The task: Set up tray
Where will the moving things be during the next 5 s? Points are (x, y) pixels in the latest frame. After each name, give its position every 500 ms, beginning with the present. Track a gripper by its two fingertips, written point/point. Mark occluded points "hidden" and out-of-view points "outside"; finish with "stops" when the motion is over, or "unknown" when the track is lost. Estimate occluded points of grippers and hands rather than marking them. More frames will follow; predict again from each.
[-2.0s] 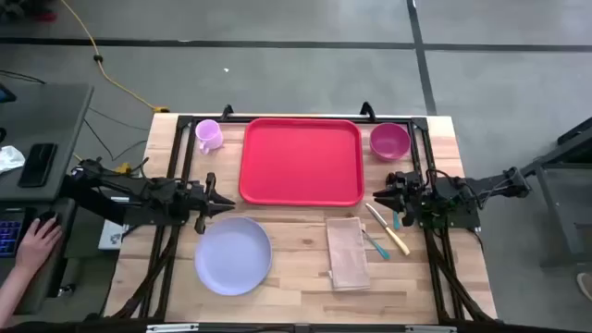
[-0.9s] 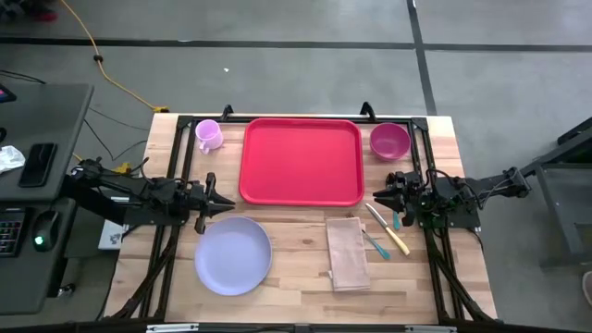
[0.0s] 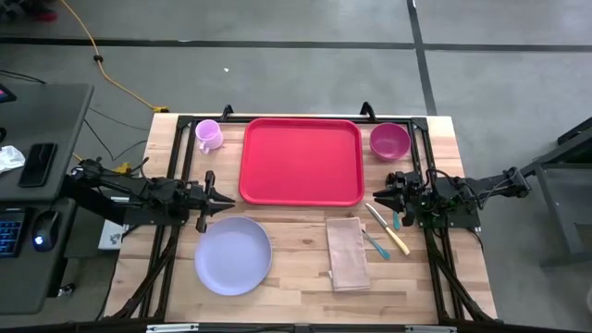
robot's left gripper: (235, 201)/(235, 205) (234, 199)/(233, 203) (197, 164)/(195, 168) (211, 152)/(211, 155) (198, 123)/(201, 126) (191, 104)/(195, 108) (193, 105)/(197, 108) (217, 109)/(221, 111) (213, 105)/(218, 106) (200, 103)/(204, 104) (202, 109)/(206, 110)
robot's right gripper: (374, 199)/(374, 195) (374, 199)/(374, 195) (374, 194)/(374, 190) (374, 187)/(375, 183) stops

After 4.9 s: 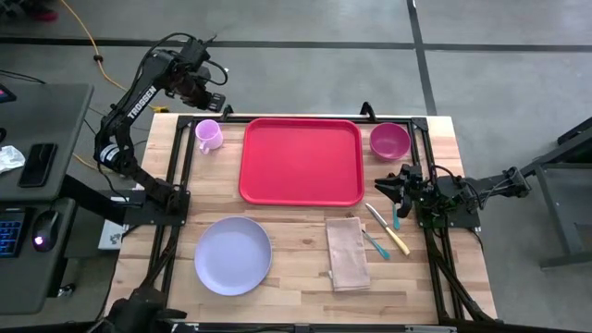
robot's left gripper: (202, 108)/(206, 109) (200, 112)/(204, 113) (203, 115)/(207, 117) (204, 113)/(207, 115) (202, 114)/(206, 115) (202, 110)/(206, 110) (202, 106)/(206, 107) (202, 103)/(206, 103) (201, 101)/(205, 101) (204, 100)/(208, 99) (215, 105)/(219, 104)

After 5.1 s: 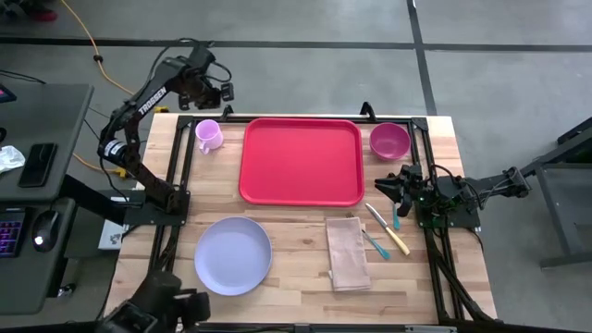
light purple mug: (209, 135) (209, 135) (209, 135) (210, 136) (210, 136) (209, 136) (208, 137) (207, 139) (216, 129) (230, 123) (243, 126)
robot's left gripper: (215, 109)/(219, 108) (207, 132)/(212, 132) (209, 134)/(215, 133) (209, 134)/(221, 133) (215, 134)/(223, 133) (214, 133)/(219, 133) (217, 136)/(219, 136) (218, 137)/(219, 137) (222, 127)/(222, 127) (240, 122)/(240, 122) (249, 132)/(249, 132)

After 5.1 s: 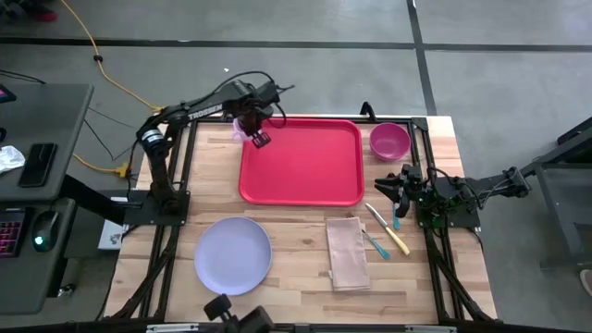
light purple mug: (245, 127) (252, 121) (255, 124) (257, 128) stops
robot's left gripper: (251, 131)/(251, 131) (259, 126)/(259, 126) (259, 127)/(259, 127) (262, 135)/(262, 135) (265, 134)/(265, 134) (264, 134)/(264, 134) (265, 134)/(266, 137) (263, 131)/(266, 137) (261, 128)/(266, 138) (260, 116)/(267, 127) (268, 112)/(275, 122)

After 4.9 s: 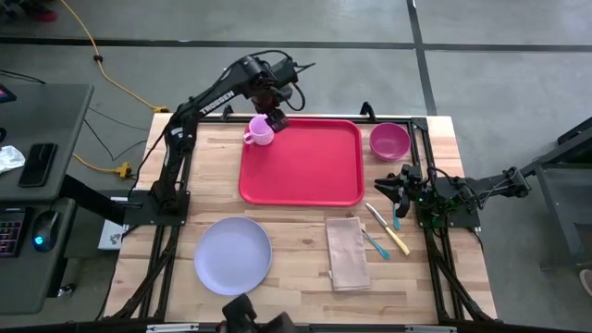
robot's left gripper: (266, 110)/(273, 121) (271, 116)/(278, 127) (277, 127)/(284, 137) (279, 139)/(287, 151) (280, 158)/(288, 170) (280, 162)/(288, 175) (274, 182)/(283, 194) (260, 194)/(269, 206) (241, 194)/(250, 205) (220, 194)/(231, 204) (217, 203)/(226, 213)

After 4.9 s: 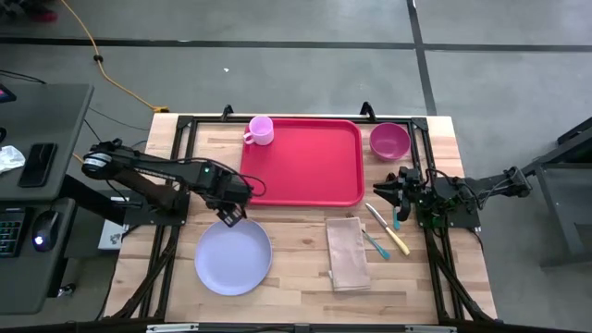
lavender plate: (233, 255) (233, 255) (233, 255) (233, 255) (233, 255) (233, 255) (232, 254) (232, 253) (235, 252) (240, 254) (246, 255)
robot's left gripper: (218, 200)/(227, 210) (219, 216)/(226, 227) (218, 218)/(225, 228) (219, 218)/(226, 229) (220, 215)/(227, 226) (217, 220)/(225, 230) (217, 220)/(224, 230) (214, 220)/(219, 226) (216, 223)/(218, 225) (220, 227)/(220, 227) (218, 231)/(218, 231)

